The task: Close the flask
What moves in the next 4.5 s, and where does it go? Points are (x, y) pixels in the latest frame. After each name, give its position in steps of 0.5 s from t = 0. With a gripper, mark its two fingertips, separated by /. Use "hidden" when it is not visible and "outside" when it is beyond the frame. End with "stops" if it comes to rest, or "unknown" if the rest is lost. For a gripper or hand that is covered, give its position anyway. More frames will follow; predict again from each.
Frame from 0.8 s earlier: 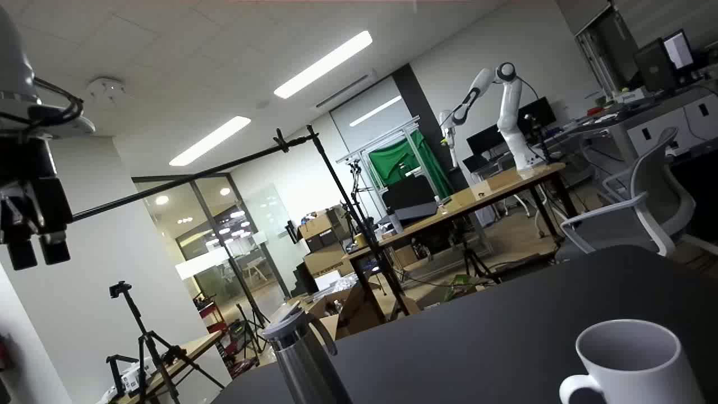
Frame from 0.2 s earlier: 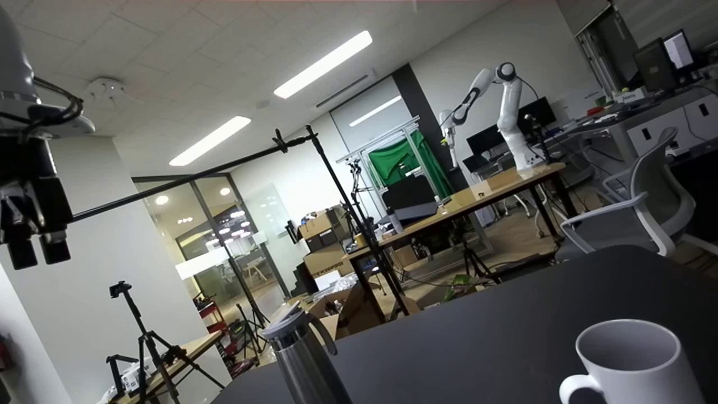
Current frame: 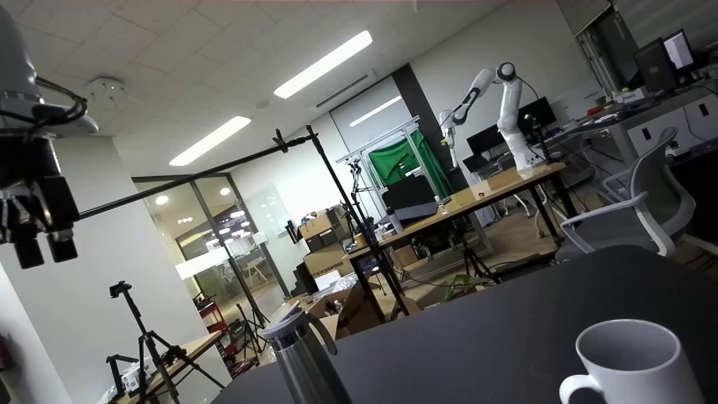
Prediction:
black two-finger gripper: (33, 266)/(66, 259) (157, 255)/(177, 246) (240, 258)/(249, 251) (263, 278)/(270, 270) (286, 297)/(291, 288) (289, 303)/(293, 297) (291, 308)/(296, 305) (293, 313)/(297, 310) (273, 295)/(284, 290) (241, 279)/(264, 265)

